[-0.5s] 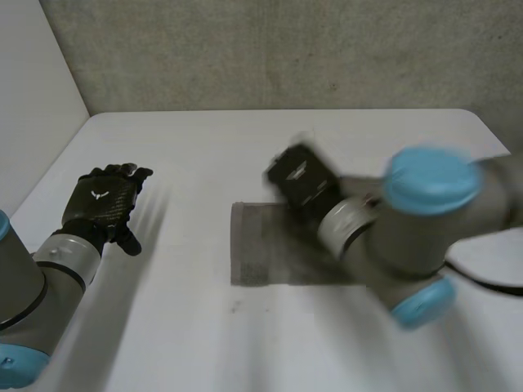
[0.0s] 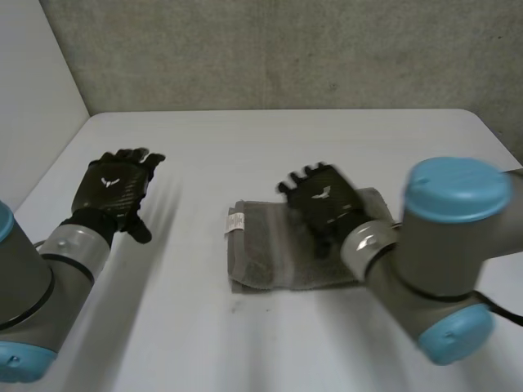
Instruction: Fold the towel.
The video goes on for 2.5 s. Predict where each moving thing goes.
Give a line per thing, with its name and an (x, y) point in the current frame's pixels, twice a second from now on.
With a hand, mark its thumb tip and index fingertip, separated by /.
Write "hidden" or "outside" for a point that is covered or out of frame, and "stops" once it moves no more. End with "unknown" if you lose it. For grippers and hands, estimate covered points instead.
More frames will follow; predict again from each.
grey towel: (311, 242) (311, 242) (296, 245) (293, 250) (287, 252) (281, 253)
left robot hand: (146, 238)/(163, 157) (205, 220)/(230, 133) (197, 225)/(221, 137) (208, 205)/(223, 115) (227, 252)/(235, 170) (244, 303)/(246, 229)
right robot hand: (320, 253)/(280, 189) (397, 278)/(382, 247) (297, 230)/(280, 205) (319, 252)/(287, 185) (321, 269)/(289, 199) (319, 283)/(289, 217)

